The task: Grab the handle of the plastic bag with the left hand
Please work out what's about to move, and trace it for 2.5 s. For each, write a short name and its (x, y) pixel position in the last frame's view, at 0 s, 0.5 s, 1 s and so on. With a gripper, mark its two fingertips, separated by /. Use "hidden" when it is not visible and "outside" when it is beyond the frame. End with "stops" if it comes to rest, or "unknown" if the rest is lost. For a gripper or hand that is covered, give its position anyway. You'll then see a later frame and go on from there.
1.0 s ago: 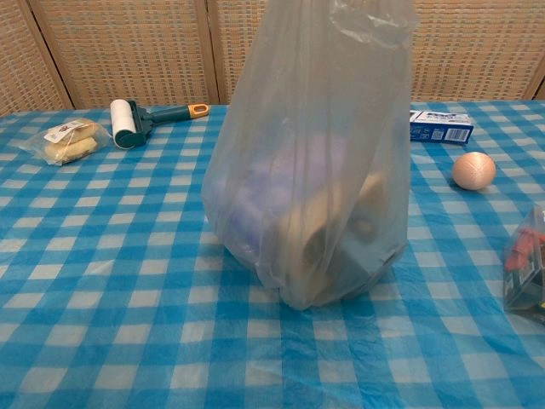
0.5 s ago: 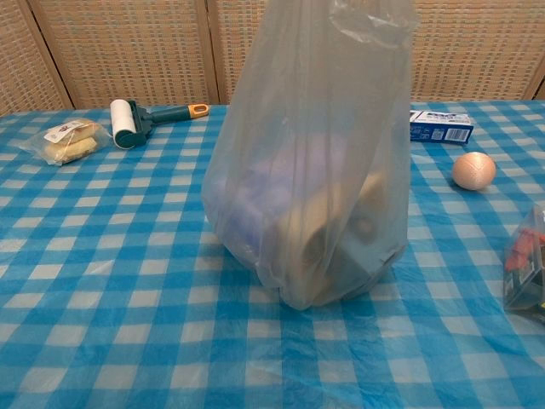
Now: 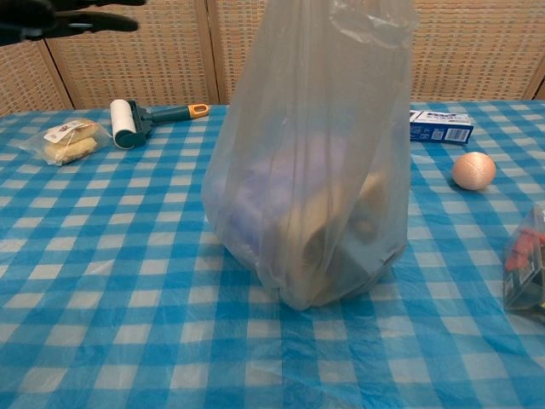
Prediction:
filled translucent plastic bag: (315, 158) (315, 158) (319, 157) (329, 156) (336, 150) (324, 154)
left gripper: (138, 26)/(146, 2) outside (356, 14)/(362, 0) outside outside outside

